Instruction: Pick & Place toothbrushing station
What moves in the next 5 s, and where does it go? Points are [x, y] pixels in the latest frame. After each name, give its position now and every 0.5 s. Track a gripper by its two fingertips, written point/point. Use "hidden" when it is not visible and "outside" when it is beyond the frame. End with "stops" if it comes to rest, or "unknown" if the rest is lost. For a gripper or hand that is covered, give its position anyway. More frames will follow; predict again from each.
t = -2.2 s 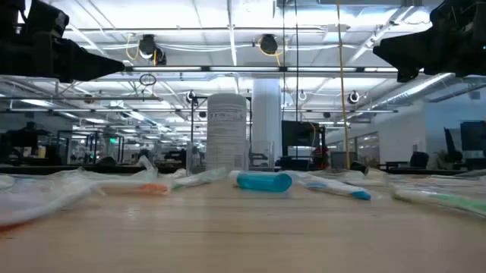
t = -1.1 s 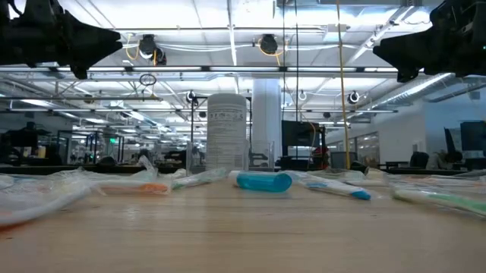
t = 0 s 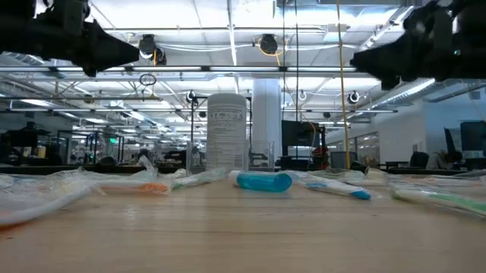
wrapped pale green toothbrush: [123, 177] [123, 177] [123, 177] [123, 177] [123, 177] [123, 177] [123, 177] [130, 141] [212, 43] [204, 95] [198, 138]
robot's left gripper: [141, 57]/[141, 52] [171, 55]/[172, 52] [180, 61]/[177, 61] [117, 118]/[106, 116] [109, 132]/[99, 127] [133, 137]/[122, 138] [134, 191]/[125, 195] [155, 141]/[154, 141] [227, 19]/[227, 19] [224, 77]/[224, 77] [202, 107]/[204, 107]
robot's right gripper: [354, 62]/[351, 67] [314, 71]/[313, 75] [297, 77]/[296, 80] [297, 77]/[296, 79] [296, 75]/[295, 78] [296, 75]/[295, 78] stops

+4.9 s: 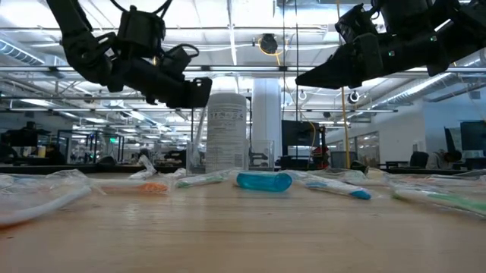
wrapped pale green toothbrush: [198, 136] [202, 140] [209, 141] [212, 139] stops
wrapped green and white toothbrush: [336, 176] [336, 176] [336, 176] [336, 176] [336, 176] [336, 176] [336, 176] [337, 176] [345, 178] [342, 173] [314, 147]
robot's left gripper: [204, 104]/[205, 104] [198, 111]/[206, 111] [190, 125]/[201, 127] [192, 99]/[202, 100] [192, 99]/[202, 100] [196, 87]/[206, 87] [212, 79]/[221, 75] [208, 98]/[216, 95] stops
robot's right gripper: [297, 79]/[296, 81] [297, 79]/[296, 81] [297, 79]/[296, 81] [295, 73]/[294, 74] [302, 105]/[301, 101] [288, 57]/[286, 50] [331, 139]/[321, 131] [339, 181]/[328, 174] [333, 184]/[325, 178] [328, 184]/[327, 183] [285, 108]/[285, 107]

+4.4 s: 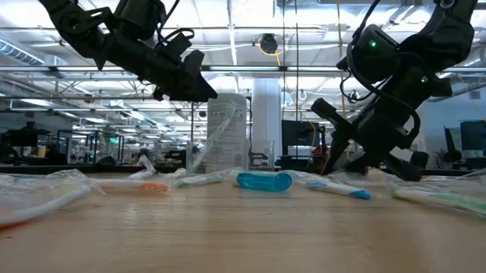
wrapped green and white toothbrush: [348, 178] [319, 152] [291, 126] [268, 107] [268, 120] [267, 133] [267, 140] stops
wrapped white toothbrush: [145, 171] [145, 171] [145, 171] [145, 171] [145, 171] [145, 171] [145, 171] [145, 171] [146, 174] [145, 172] [151, 157]
robot's left gripper: [208, 99]/[217, 95] [208, 99]/[217, 95] [208, 99]/[217, 95] [208, 100]/[217, 96] [206, 104]/[215, 100] [201, 108]/[211, 103] [161, 126]/[171, 122] [134, 165]/[148, 163] [143, 181]/[156, 179] [158, 174]/[159, 174] [169, 157]/[170, 157]
robot's right gripper: [329, 184]/[324, 180] [296, 135]/[296, 135] [277, 48]/[277, 48] [272, 96]/[272, 96] [271, 118]/[271, 118] [272, 115]/[274, 113] [277, 91]/[280, 89] [293, 49]/[297, 52] [294, 53]/[297, 56] stops

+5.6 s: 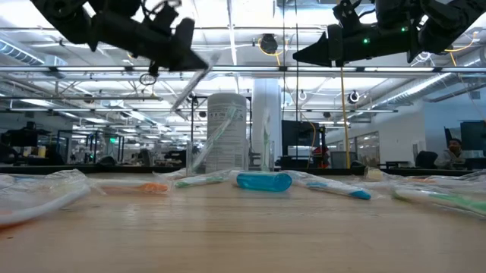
wrapped white toothbrush: [194, 83] [199, 102] [205, 122] [210, 141] [211, 138] stops
robot's left gripper: [208, 65]/[208, 65] [220, 82]/[220, 82] [220, 108]/[220, 108] [218, 118]/[221, 119] [202, 107]/[211, 107] [195, 96]/[203, 94] stops
robot's right gripper: [294, 55]/[297, 57] [294, 55]/[297, 57] [294, 56]/[297, 58] [294, 56]/[297, 58] [294, 56]/[297, 58] [294, 63]/[297, 65] [334, 111]/[335, 113] [376, 151]/[378, 152] [377, 163]/[378, 165] [375, 164]/[378, 165] [375, 173]/[377, 174]

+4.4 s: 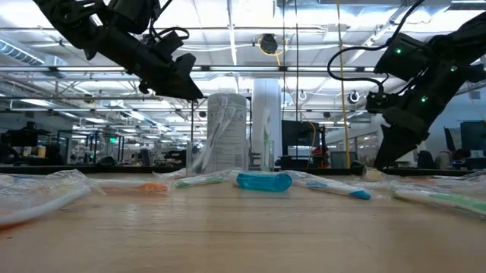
wrapped orange toothbrush: [409, 179] [406, 179] [404, 178] [366, 150] [320, 116] [265, 95] [256, 125] [260, 138] stops
robot's left gripper: [194, 97]/[202, 96] [194, 97]/[202, 96] [194, 97]/[202, 96] [194, 97]/[202, 96] [194, 97]/[202, 96] [194, 97]/[202, 95] [194, 97]/[202, 95] [195, 97]/[203, 95] [213, 92]/[214, 85] [228, 108]/[224, 105] [248, 168]/[242, 167]
robot's right gripper: [375, 163]/[378, 164] [378, 175]/[380, 175] [373, 171]/[373, 171] [333, 120]/[333, 120] [316, 63]/[316, 63] [264, 57]/[264, 57] [255, 96]/[255, 96] [270, 109]/[270, 109] [266, 115]/[272, 113] [273, 116]/[282, 110] [273, 118]/[282, 112]

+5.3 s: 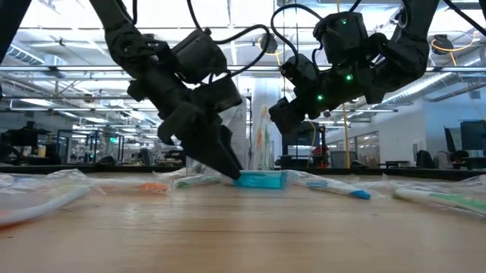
small blue mouthwash bottle: [254, 180] [252, 158] [250, 136] [244, 124] [233, 128] [229, 137] [232, 150] [233, 155] stops
robot's left gripper: [241, 177]/[236, 177] [231, 184]/[226, 186] [232, 154]/[228, 158] [243, 96]/[237, 102] [220, 111]/[214, 115] [225, 123]/[215, 129] [233, 115]/[222, 124] [218, 84]/[213, 88] [151, 90]/[151, 89] [155, 155]/[161, 155] [164, 165]/[174, 162]
robot's right gripper: [273, 119]/[283, 113] [273, 119]/[282, 113] [275, 124]/[284, 117] [299, 113]/[306, 104] [327, 118]/[334, 111] [321, 115]/[328, 109] stops

